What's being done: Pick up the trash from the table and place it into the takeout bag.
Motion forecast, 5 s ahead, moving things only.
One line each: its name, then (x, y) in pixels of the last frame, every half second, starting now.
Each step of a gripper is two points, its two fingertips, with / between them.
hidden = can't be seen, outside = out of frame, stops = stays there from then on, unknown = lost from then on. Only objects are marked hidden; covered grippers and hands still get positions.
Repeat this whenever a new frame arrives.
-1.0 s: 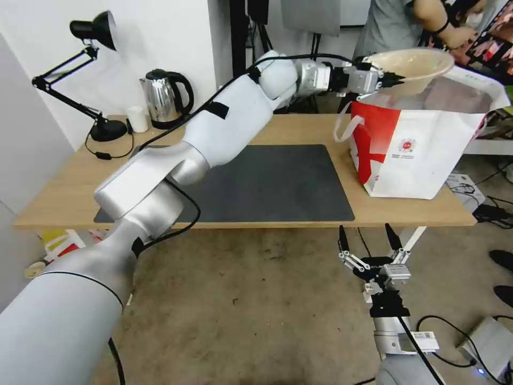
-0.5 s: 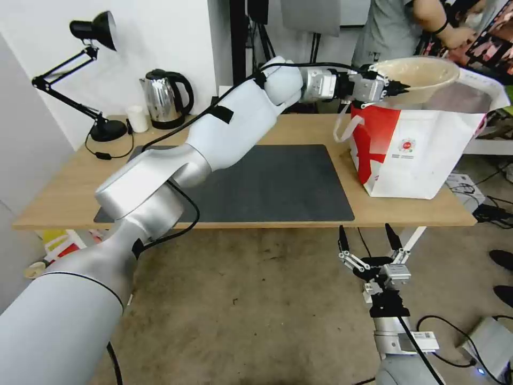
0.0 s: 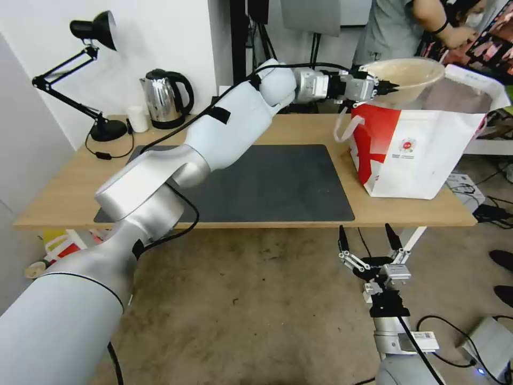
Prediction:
beige disposable bowl: (399, 80) (397, 68) (403, 71) hidden hidden hidden hidden hidden hidden hidden hidden
robot's left gripper: (396, 87)/(396, 88) (393, 73)/(393, 73) (397, 80)/(397, 80) (402, 80)/(402, 81) (401, 66)/(398, 81) (394, 48)/(389, 89) (402, 2)/(396, 59) outside/(355, 45) outside/(307, 40) (216, 11)/(247, 47) (149, 54)/(190, 79)

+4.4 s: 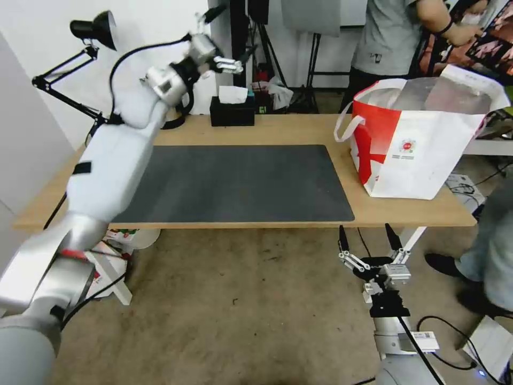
robot's left gripper: (229, 5)/(258, 44) (161, 43)/(200, 70) (127, 83)/(169, 102) (114, 123)/(158, 134) (105, 154)/(149, 160) (110, 188)/(151, 193) (120, 204)/(161, 210) (121, 215)/(161, 221) (120, 219)/(160, 225) (125, 223)/(166, 229) (125, 225)/(165, 231)

